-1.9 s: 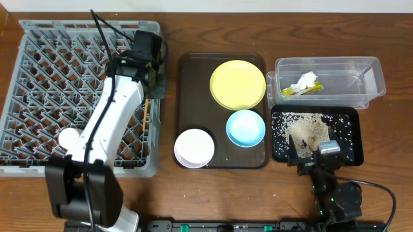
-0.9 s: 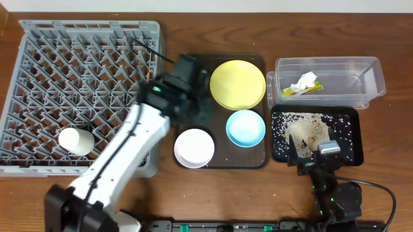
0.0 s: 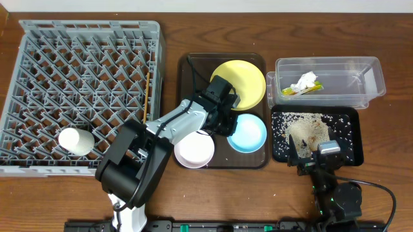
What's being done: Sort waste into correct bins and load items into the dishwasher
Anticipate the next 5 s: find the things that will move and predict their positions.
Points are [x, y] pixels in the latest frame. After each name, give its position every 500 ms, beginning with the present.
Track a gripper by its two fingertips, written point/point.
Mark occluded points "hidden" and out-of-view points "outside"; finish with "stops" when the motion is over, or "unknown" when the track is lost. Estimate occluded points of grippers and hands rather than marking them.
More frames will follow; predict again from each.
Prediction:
light blue bowl: [247, 133] [208, 95] [156, 71] [116, 49] [117, 53] [127, 58] [132, 65] [138, 72] [140, 75] stops
pale pink bowl: [194, 148] [194, 148] [194, 148] [194, 148] [194, 148] [194, 148] [194, 148] [194, 148] [202, 148] [215, 148] [221, 148]
robot's left gripper: [233, 130]/[235, 131] [181, 90]/[183, 90] [99, 69]/[100, 69] [101, 49]/[102, 49] [102, 55]/[103, 55] [118, 56]/[124, 58] [139, 72]/[152, 75] [167, 111]/[183, 112] [173, 144]/[183, 144] [200, 143]/[207, 143] [206, 152]/[207, 152]

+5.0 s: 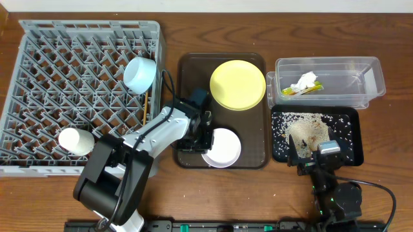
pale pink bowl: [221, 148] [186, 102] [147, 102] [108, 101] [116, 102] [126, 117] [134, 126] stops
robot's left gripper: [206, 152]/[207, 152] [163, 106]/[164, 106] [89, 104]/[91, 103] [94, 102]/[95, 102] [103, 108]/[104, 108] [107, 124]/[126, 120] [136, 127]/[152, 122] [178, 117]/[208, 118] [154, 96]/[191, 99] [135, 81]/[176, 86] [159, 72]/[197, 79]

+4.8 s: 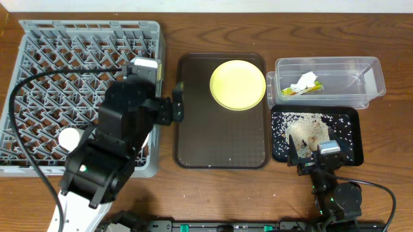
yellow plate: [237, 85] [237, 85] [237, 85] [238, 85] [240, 83] [222, 70] [164, 60] [101, 65] [87, 73] [86, 82] [79, 88]
robot's left gripper: [143, 76]/[183, 82] [184, 69]/[217, 78] [196, 82]/[222, 81] [206, 91]/[221, 87] [215, 92]/[222, 89] [216, 91]/[217, 91] [130, 67]/[131, 66] [60, 79]/[61, 79] [55, 78]/[56, 77] [60, 77]/[62, 77] [59, 78]/[64, 78]

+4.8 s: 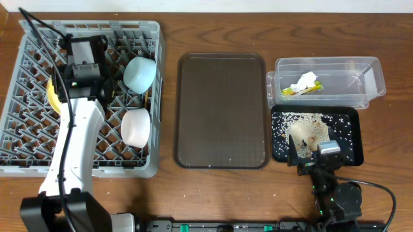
yellow plate: [80, 89] [77, 88] [77, 88] [81, 86] [86, 85] [96, 88] [98, 88] [99, 87] [95, 81] [79, 78] [81, 82]
robot's left gripper: [60, 77]/[62, 77] [46, 97]/[53, 91] [49, 113]/[56, 102] [57, 111]/[58, 110] [48, 95]/[49, 95] [58, 87]/[59, 87] [47, 103]/[55, 94] [76, 107]/[83, 98] [74, 100]/[75, 99] [42, 94]/[43, 93] [51, 88]/[52, 87]

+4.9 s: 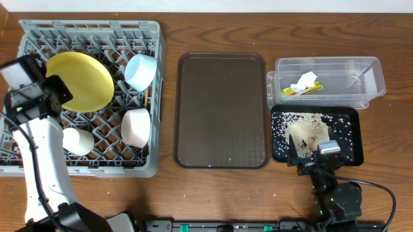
yellow plate: [79, 82] [89, 85] [98, 87] [98, 86] [99, 84] [99, 81] [99, 80] [99, 80] [99, 79] [101, 74] [95, 77]
robot's left gripper: [48, 90]/[49, 90] [61, 74]/[63, 74] [65, 74]/[66, 74] [57, 100]/[70, 92] [73, 110]/[83, 99] [77, 100]/[78, 99] [43, 92]/[44, 92] [61, 105]/[68, 96] [86, 112]/[90, 99] [85, 98]/[86, 97] [45, 92]/[46, 91]

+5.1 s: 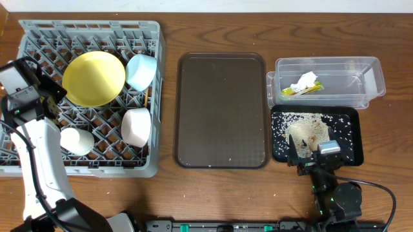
yellow plate: [94, 79] [94, 79] [94, 73] [95, 67] [92, 63] [85, 64] [76, 74] [95, 75] [99, 85] stops
robot's left gripper: [41, 94]/[42, 93] [73, 110]/[79, 96] [85, 102]/[87, 91] [83, 94]/[84, 93] [74, 81]/[75, 80] [56, 84]/[57, 83] [44, 89]/[45, 88] [63, 82]/[64, 82] [57, 85]/[64, 83] [84, 116]/[97, 100] [87, 118]/[93, 104]

